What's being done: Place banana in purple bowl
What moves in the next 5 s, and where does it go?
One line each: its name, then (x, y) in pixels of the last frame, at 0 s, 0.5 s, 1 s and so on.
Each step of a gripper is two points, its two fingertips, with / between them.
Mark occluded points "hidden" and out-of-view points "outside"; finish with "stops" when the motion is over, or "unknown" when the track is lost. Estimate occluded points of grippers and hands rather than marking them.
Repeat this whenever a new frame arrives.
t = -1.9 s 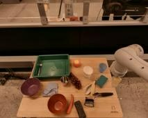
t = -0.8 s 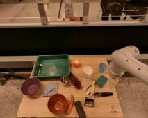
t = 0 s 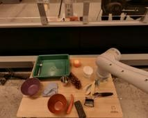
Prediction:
robot's right gripper: (102, 88)/(96, 72) (99, 89)/(92, 73) (97, 88)/(89, 73) (94, 89)/(87, 74) (93, 89)/(86, 74) (92, 88)/(86, 74) (97, 88)/(89, 75) (99, 88)/(85, 80) (99, 89)/(86, 82) (95, 88)/(88, 84) (92, 86)/(91, 85)

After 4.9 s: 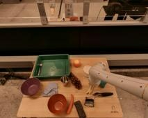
peeled yellow banana: (91, 88) (89, 85) (88, 83) (86, 80) (84, 77) (83, 74) (80, 73) (83, 80) (88, 87) stops
robot's right gripper: (92, 86)/(91, 85) (90, 85)/(89, 84) (89, 81)/(88, 81) (92, 81)/(86, 76) (88, 79)/(85, 76) (87, 76)/(83, 73) (87, 76)/(78, 69) (83, 74)/(76, 68) (80, 73)/(75, 69) (86, 75)/(73, 67) (90, 75)/(74, 71)

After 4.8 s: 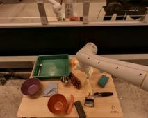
peeled yellow banana: (89, 87) (89, 87) (89, 87) (89, 87) (89, 88) (89, 88) (89, 88) (88, 88) (79, 87) (63, 91) (48, 94)
robot's right gripper: (89, 75)/(74, 69) (92, 74)/(76, 74) (96, 77)/(80, 77) (96, 79)/(82, 80) (95, 80)/(83, 80) (95, 81)/(85, 81) (92, 82)/(88, 82) (90, 81)/(88, 81) (84, 78)/(81, 77) (66, 78)/(65, 78) (51, 83)/(50, 83)

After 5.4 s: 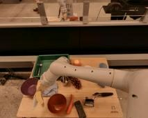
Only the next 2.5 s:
peeled yellow banana: (38, 98) (28, 98) (24, 96) (24, 94) (24, 91) (28, 89)
robot's right gripper: (41, 88)/(40, 88) (32, 90)/(30, 90) (26, 87)/(25, 88) (24, 86)/(23, 86) (27, 82)/(19, 84) (33, 78)/(16, 81)

